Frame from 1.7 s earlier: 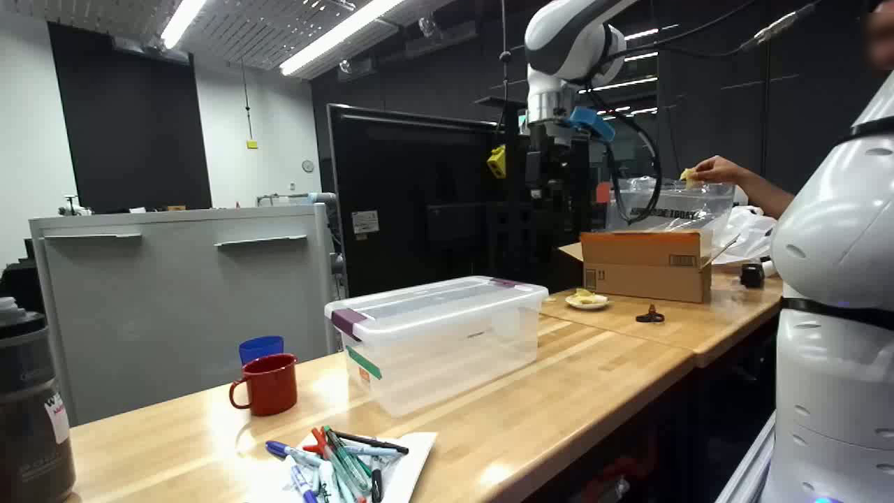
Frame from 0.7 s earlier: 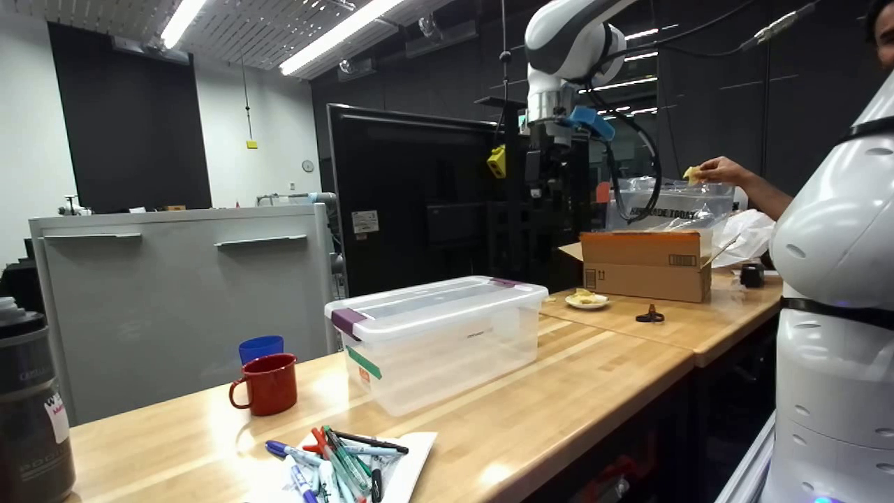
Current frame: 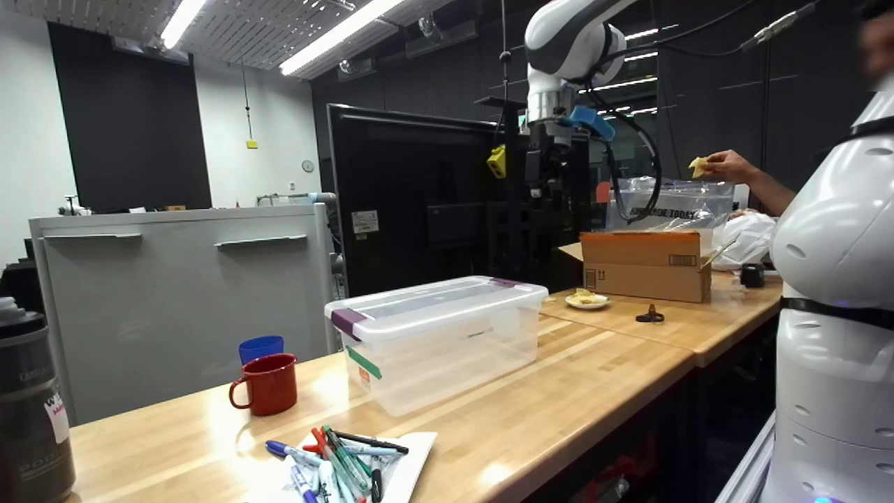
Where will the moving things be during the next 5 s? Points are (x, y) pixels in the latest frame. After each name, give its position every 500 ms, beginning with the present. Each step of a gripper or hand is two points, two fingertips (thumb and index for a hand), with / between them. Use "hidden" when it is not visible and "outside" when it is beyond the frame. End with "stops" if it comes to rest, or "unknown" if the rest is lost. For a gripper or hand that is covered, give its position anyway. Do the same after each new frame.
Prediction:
yellow snack chip: (697, 166) (701, 161) (704, 155) (717, 143) (740, 129) hidden hidden hidden hidden hidden hidden
human hand on the left: (704, 169)/(701, 161) (708, 163)/(705, 155) (711, 158)/(710, 149) (724, 149)/(721, 139) (745, 138)/(745, 127) outside outside outside outside outside outside
gripper: (555, 215)/(538, 213) (555, 215)/(538, 213) (543, 213)/(523, 209) (512, 216)/(481, 213) (513, 226)/(482, 227) (518, 212)/(489, 217) (521, 213)/(495, 220) (519, 224)/(494, 231) (524, 239)/(500, 247) (529, 252)/(506, 260) (533, 260)/(508, 268)

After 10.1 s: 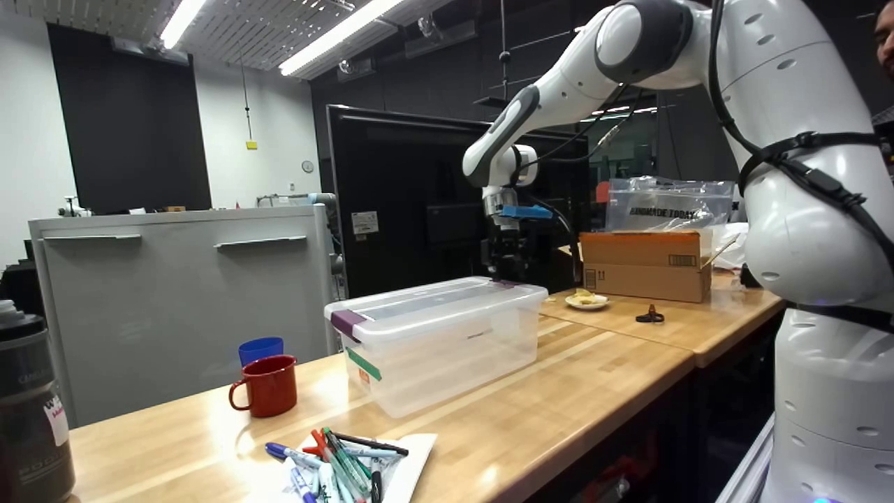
clear plastic storage bin with purple latches: (437, 342) (437, 342) (437, 342) (437, 342) (437, 342) (438, 342) (439, 342) (438, 345) (437, 359) (438, 385) (437, 403)
white square plate: (355, 475) (355, 475) (355, 475) (355, 475) (355, 475) (355, 475) (355, 475) (354, 476) (348, 479) (319, 490) (308, 493)
pile of coloured markers: (337, 467) (337, 467) (337, 467) (337, 467) (337, 467) (337, 467) (337, 467) (336, 467) (334, 471) (321, 480) (301, 482)
white marker with blue cap: (302, 485) (302, 485) (302, 485) (302, 485) (302, 485) (302, 485) (302, 485) (301, 485) (294, 487) (272, 494) (234, 496)
gripper: (522, 279)/(498, 281) (516, 280)/(492, 282) (509, 277)/(484, 279) (510, 277)/(485, 278) (514, 281)/(489, 282) (515, 285)/(492, 286) (506, 285)/(496, 285) (506, 285)/(496, 285) (503, 288)/(495, 287) (500, 274)/(495, 266) (511, 232)/(508, 218)

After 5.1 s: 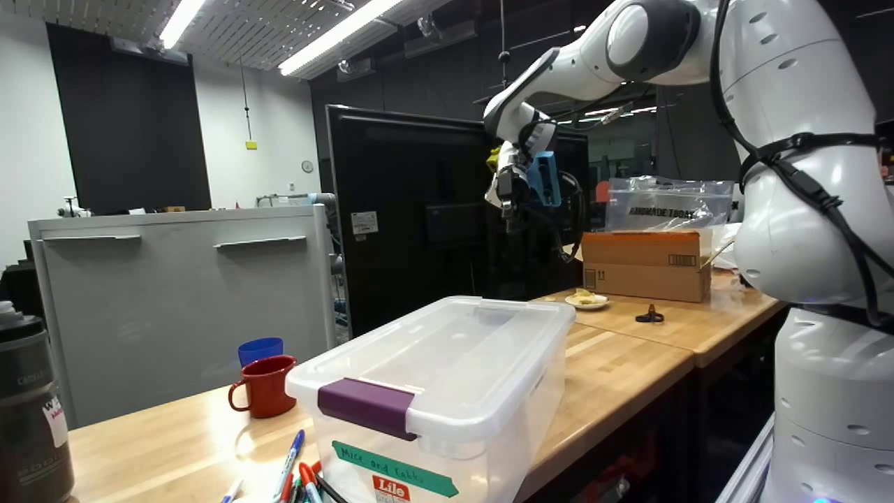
white marker with blue cap: (229, 496) (188, 497) (171, 496) (155, 495) (142, 495) (147, 494) stops
human hand on the left: outside outside outside outside outside outside (775, 189)/(771, 178) (675, 201)/(666, 199) (680, 229)/(672, 228) stops
gripper: (512, 232)/(508, 219) (502, 225)/(493, 204) (517, 206)/(502, 192) (534, 222)/(521, 220) (540, 229)/(532, 235) (537, 239)/(529, 246) (527, 251)/(520, 262) (517, 254)/(515, 275) (511, 272)/(512, 284) (514, 289)/(514, 289) (510, 296)/(510, 296)

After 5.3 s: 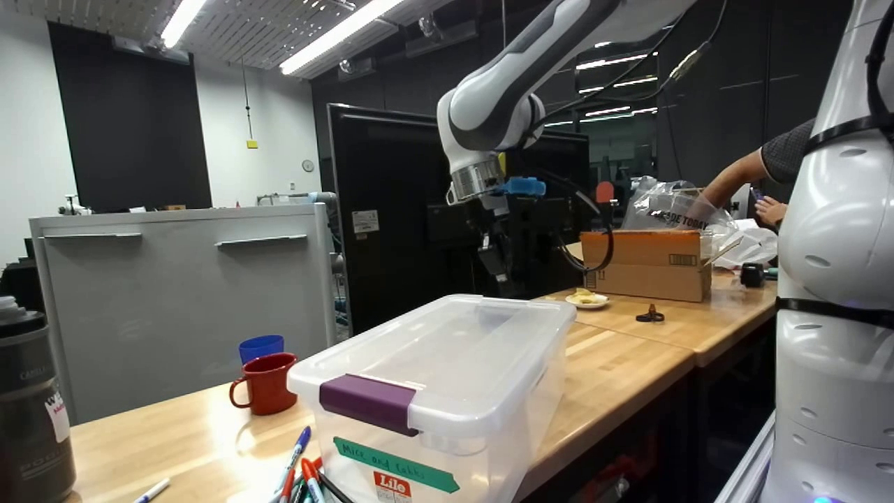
human hand on the left: (680, 229)/(672, 228) (679, 229)/(671, 228) (679, 230)/(671, 228) (680, 230)/(672, 229) (680, 231)/(671, 229) (679, 231)/(671, 229) (672, 228)/(663, 226) (668, 225)/(659, 222) (667, 219)/(658, 216) (670, 212)/(662, 209) (679, 193)/(673, 187)
gripper: (508, 295)/(508, 295) (502, 297)/(501, 297) (477, 315)/(477, 315) (455, 310)/(455, 310) (453, 298)/(453, 298) (455, 293)/(455, 293) (443, 296)/(443, 296) (433, 297)/(433, 297) (431, 295)/(430, 295) (438, 295)/(437, 295) (444, 299)/(444, 299)

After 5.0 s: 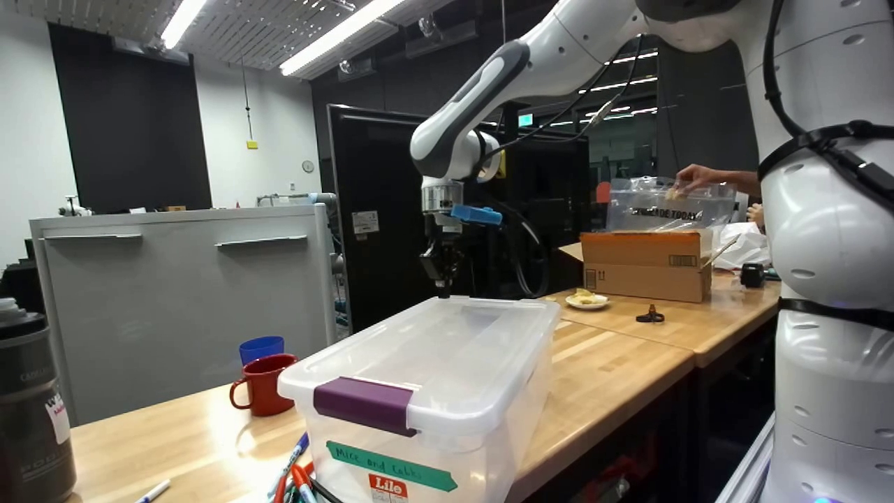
clear plastic storage bin with purple latches: (426, 404) (426, 404) (426, 405) (426, 407) (427, 408) (427, 408) (427, 408) (427, 408) (430, 402) (436, 392) (441, 384)
gripper: (444, 299)/(444, 299) (446, 299)/(446, 299) (448, 299)/(448, 299) (452, 300)/(452, 300) (458, 299)/(458, 299) (456, 292)/(456, 292) (457, 296)/(457, 296) (458, 301)/(458, 301) (458, 300)/(458, 300) (460, 295)/(460, 295) (464, 288)/(463, 288)

